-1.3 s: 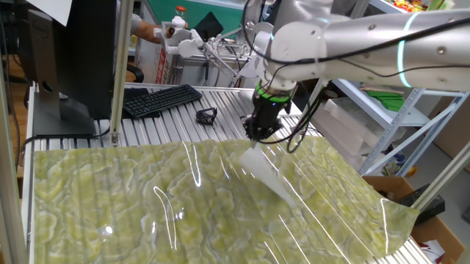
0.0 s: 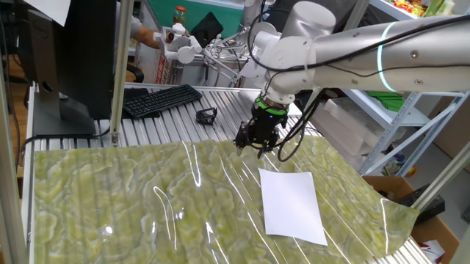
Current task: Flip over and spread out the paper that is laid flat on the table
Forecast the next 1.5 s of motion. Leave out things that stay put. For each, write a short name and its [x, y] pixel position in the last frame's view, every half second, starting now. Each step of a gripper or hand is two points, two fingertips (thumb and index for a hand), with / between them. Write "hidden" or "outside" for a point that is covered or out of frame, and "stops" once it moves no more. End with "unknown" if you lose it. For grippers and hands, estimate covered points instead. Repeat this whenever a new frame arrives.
human hand: [172, 36]/[187, 32] [164, 44]/[173, 45] [153, 55]/[156, 60] [149, 59]/[150, 67]
gripper: [237, 155]/[255, 158] [241, 156]/[250, 157] [245, 157]/[245, 157] [246, 157]/[246, 157]

